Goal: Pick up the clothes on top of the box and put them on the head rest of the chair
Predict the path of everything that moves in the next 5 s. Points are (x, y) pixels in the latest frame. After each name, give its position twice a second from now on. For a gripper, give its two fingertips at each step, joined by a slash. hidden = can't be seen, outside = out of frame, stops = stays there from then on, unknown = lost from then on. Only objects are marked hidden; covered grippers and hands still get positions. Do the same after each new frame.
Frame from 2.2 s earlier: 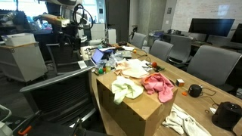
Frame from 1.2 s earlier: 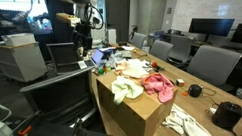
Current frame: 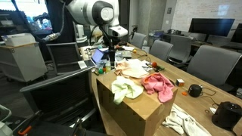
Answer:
light green cloth: (126, 89) (126, 89) (126, 89) (126, 89) (126, 89) (126, 89) (126, 89) (126, 89) (126, 89) (124, 87) (114, 79)
gripper: (113, 66)/(112, 59) (109, 72)/(109, 66) (104, 74)/(105, 67) (106, 79)/(108, 71) (107, 81)/(109, 73) (109, 87)/(112, 79) (112, 91)/(116, 84) (114, 91)/(117, 85) (116, 87)/(117, 86) (115, 79)/(116, 79) (108, 68)/(108, 67)

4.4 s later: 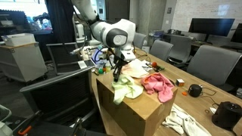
light green cloth: (126, 88) (117, 82) (101, 68) (91, 65) (81, 61) (76, 57) (76, 56) (75, 57) (79, 77) stops
gripper: (116, 81)/(116, 81) (110, 70)/(110, 70) (97, 58)/(97, 57) (84, 51)/(84, 51) (73, 49)/(72, 49) (70, 44)/(70, 44) (71, 41)/(71, 41) (69, 42)/(69, 42) (71, 42)/(66, 42) (77, 41)/(68, 40) (95, 47)/(88, 42)

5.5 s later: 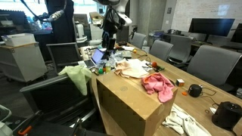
gripper: (108, 55)/(104, 48) (116, 60)/(115, 53) (124, 69)/(125, 62) (132, 73)/(136, 65) (134, 78)/(140, 71) (134, 81)/(140, 75) (134, 84)/(141, 79) (139, 82)/(148, 76) (142, 81)/(150, 74) (142, 80)/(150, 73) (147, 81)/(155, 75)

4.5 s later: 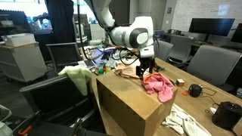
pink cloth with orange print: (159, 86) (159, 86) (158, 86) (158, 86) (158, 85) (157, 84) (151, 78) (138, 71) (125, 67) (112, 63) (99, 60)
gripper: (142, 80)/(151, 73) (147, 81)/(155, 75) (146, 81)/(154, 75) (145, 83)/(151, 77) (146, 82)/(149, 80) (146, 79)/(147, 78) (140, 70)/(140, 69) (130, 63)/(130, 62) (117, 60)/(117, 59) (101, 58)/(101, 57) (92, 56)/(92, 55)

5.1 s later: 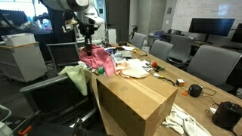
pink cloth with orange print: (98, 59) (84, 56) (77, 51) (70, 53) (65, 55) (61, 55) (58, 52) (55, 53) (51, 56) (50, 58) (52, 65)
gripper: (90, 56)/(90, 55) (76, 54)/(75, 53) (69, 50)/(68, 49) (62, 51)/(61, 51) (56, 55)/(54, 55) (52, 54)/(49, 54) (50, 50)/(48, 49) (47, 52)/(44, 51) (43, 55)/(41, 55) (42, 56)/(39, 56) (42, 53)/(40, 54)

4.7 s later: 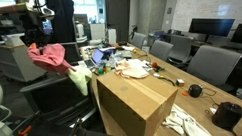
pink cloth with orange print: (50, 58) (52, 68) (55, 79) (55, 88) (52, 91) stops
gripper: (42, 56)/(39, 56) (43, 52)/(41, 52) (45, 51)/(41, 52) (50, 49)/(37, 50) (57, 47)/(41, 48) (77, 45)/(66, 42) (94, 37)/(87, 33) (108, 36)/(102, 32) (119, 42)/(115, 39) (123, 47)/(120, 44) (122, 54)/(119, 51)

